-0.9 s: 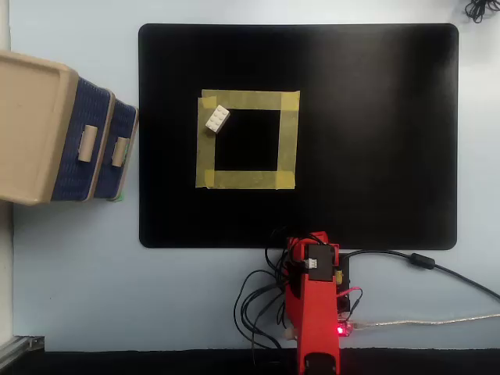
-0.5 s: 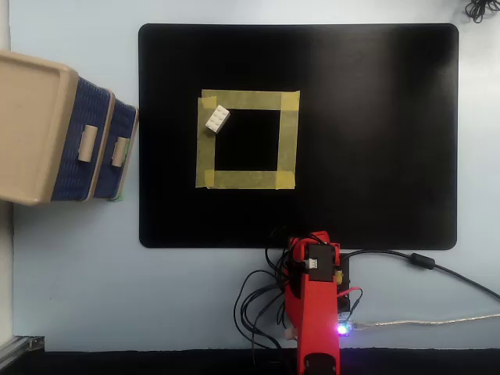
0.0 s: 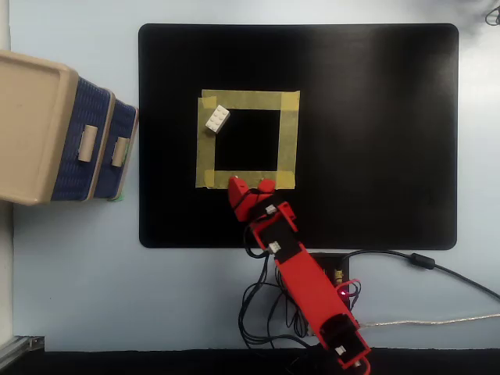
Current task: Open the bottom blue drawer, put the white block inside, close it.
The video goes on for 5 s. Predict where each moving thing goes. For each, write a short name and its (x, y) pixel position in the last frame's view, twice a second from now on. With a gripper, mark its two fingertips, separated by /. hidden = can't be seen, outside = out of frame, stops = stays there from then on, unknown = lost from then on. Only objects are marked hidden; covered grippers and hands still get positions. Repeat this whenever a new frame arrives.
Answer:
white block: (217, 119) (217, 119) (217, 119) (217, 119) (217, 119) (217, 119) (217, 119) (217, 119) (224, 117) (215, 124) (192, 138)
blue drawer with beige handle: (83, 141) (83, 141) (83, 141) (91, 144) (130, 155) (145, 159) stops
red robot gripper: (233, 178)/(268, 182) (189, 167)/(214, 172) (146, 156)/(160, 162) (120, 150)/(126, 157) (166, 163)/(172, 169) (183, 173)/(191, 175) (202, 134)/(219, 135) (210, 120)/(227, 117) (215, 117)/(233, 118) (209, 126)/(234, 131) (194, 146)/(227, 150)

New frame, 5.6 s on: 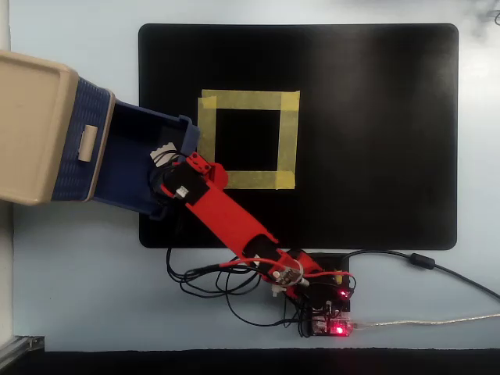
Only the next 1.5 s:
white block: (165, 155) (122, 142) hidden hidden
blue drawer with beige handle: (143, 158) (92, 144) (83, 141) (83, 141)
red robot gripper: (177, 170)/(219, 174) (139, 148)/(158, 152) (203, 181)/(211, 183) (292, 227)/(301, 225)

